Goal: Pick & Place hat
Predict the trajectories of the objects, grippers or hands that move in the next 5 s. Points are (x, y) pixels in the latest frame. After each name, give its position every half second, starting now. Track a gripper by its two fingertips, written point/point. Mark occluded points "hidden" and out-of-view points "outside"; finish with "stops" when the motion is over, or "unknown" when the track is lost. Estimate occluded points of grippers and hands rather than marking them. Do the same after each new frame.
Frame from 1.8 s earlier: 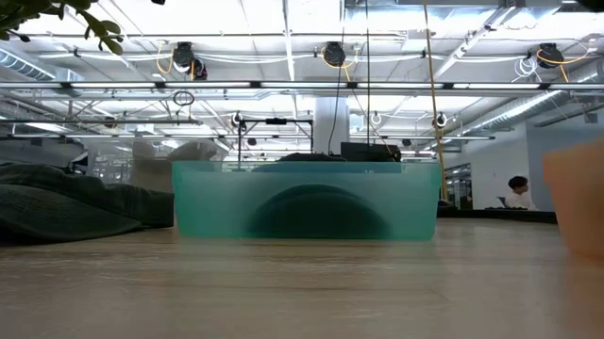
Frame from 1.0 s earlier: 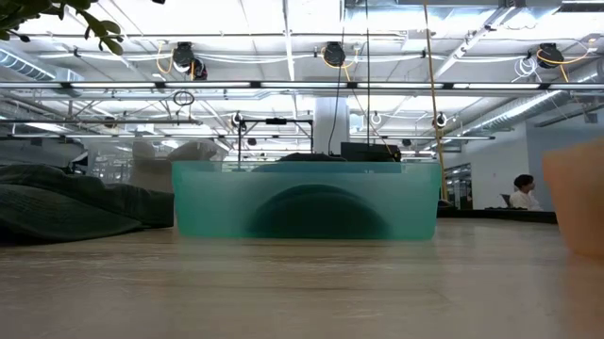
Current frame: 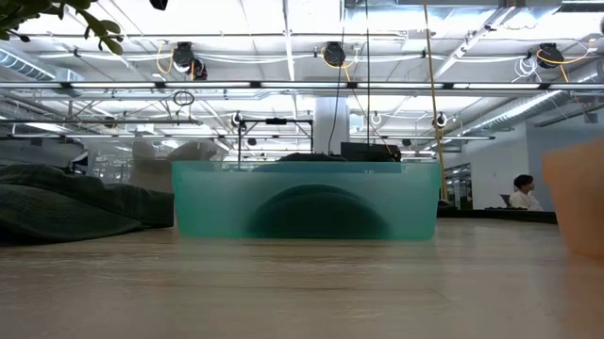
translucent orange bin: (579, 198) (579, 198) (579, 198) (579, 198) (579, 198) (580, 198) (583, 198) (587, 197) (589, 197) (578, 197) (553, 193)

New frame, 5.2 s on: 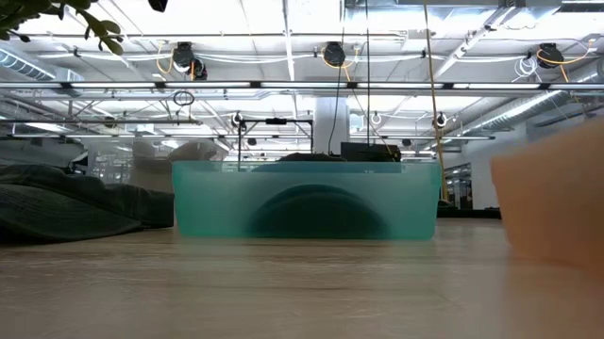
robot's right gripper: outside outside outside outside (519, 11)/(518, 12) outside outside outside outside (545, 130)/(545, 130) (501, 189)/(501, 189)

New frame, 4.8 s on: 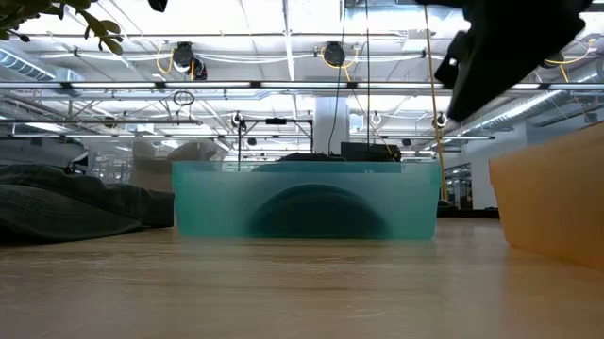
translucent orange bin: (556, 197) (579, 198) (585, 191) (591, 185) (597, 179) stops
robot's left gripper: outside outside outside outside outside outside outside outside outside (44, 60)/(38, 57) (42, 126)/(15, 122)
robot's right gripper: (454, 132)/(454, 132) outside (543, 159)/(543, 159) outside outside (597, 156)/(597, 156) (428, 100)/(428, 100) (405, 103)/(405, 103) (395, 88)/(395, 88) (360, 75)/(360, 75) (358, 104)/(358, 104)

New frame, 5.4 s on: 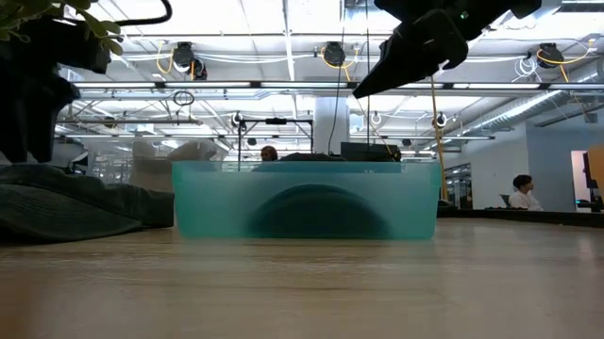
dark green baseball cap: (72, 203) (73, 207) (71, 207) (71, 161) (108, 98) (206, 68) (286, 105) (313, 143) (311, 160) (307, 142) (307, 146)
robot's left gripper: (42, 163)/(16, 163) (45, 183)/(18, 186) (11, 187)/(9, 187) (21, 145)/(20, 145) (99, 40)/(99, 40) (210, 25)/(210, 25) (286, 74)/(285, 74) (303, 128)/(303, 128) (293, 130)/(293, 130) (299, 103)/(300, 103) (297, 124)/(298, 124)
robot's right gripper: (355, 104)/(355, 104) (348, 96)/(348, 96) (349, 97)/(349, 97) (349, 97)/(349, 97) (362, 83)/(362, 83) (376, 52)/(376, 52) (385, 65)/(385, 65) (387, 71)/(387, 71) stops

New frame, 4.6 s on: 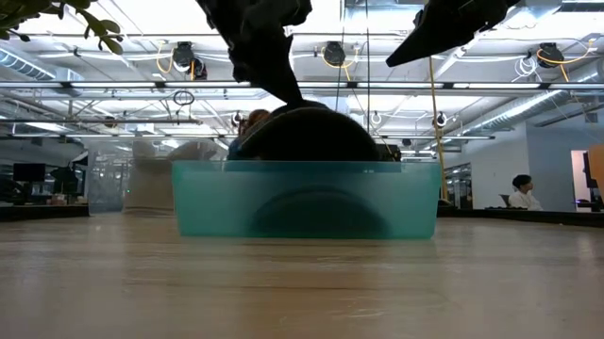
dark green baseball cap: (307, 138) (307, 147) (308, 155) (308, 156) (308, 158) (308, 172) (308, 182) (309, 180) (313, 175) (315, 170) (317, 168)
robot's left gripper: (301, 105)/(302, 105) (297, 129)/(299, 128) (298, 117)/(302, 116) (295, 92)/(297, 87) (276, 134)/(282, 135) (263, 161)/(270, 164) (263, 164)/(270, 166) (267, 146)/(273, 147) (268, 142)/(275, 143) (267, 143)/(274, 144) (248, 162)/(254, 163)
robot's right gripper: (388, 72)/(388, 72) (389, 74)/(389, 74) (391, 83)/(391, 83) (368, 59)/(368, 59) (329, 134)/(329, 134) (332, 172)/(332, 172) (350, 197)/(350, 197) (345, 165)/(345, 165) (342, 152)/(342, 152) (356, 188)/(356, 188) (347, 163)/(347, 163)

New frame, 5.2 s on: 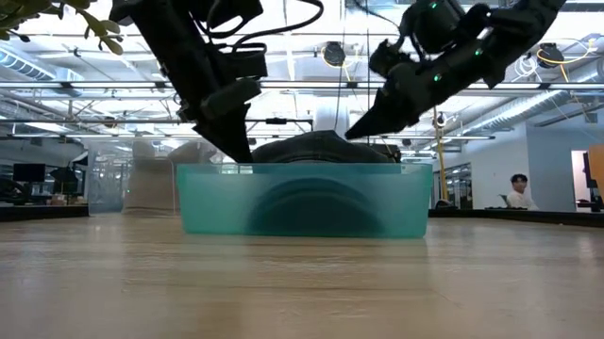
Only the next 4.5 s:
robot's left gripper: (245, 162)/(251, 164) (247, 143)/(253, 145) (266, 119)/(274, 119) (259, 134)/(267, 134) (257, 166)/(264, 168) (258, 183)/(266, 182) (248, 191)/(254, 190) (229, 137)/(236, 138) (178, 155)/(183, 160) (166, 198)/(168, 203)
robot's right gripper: (347, 143)/(347, 143) (357, 108)/(357, 108) (350, 133)/(350, 133) (348, 142)/(348, 142) (360, 162)/(360, 162) (361, 190)/(361, 190) (361, 174)/(361, 174) (405, 160)/(405, 161) (407, 194)/(408, 195) (401, 205)/(401, 205)

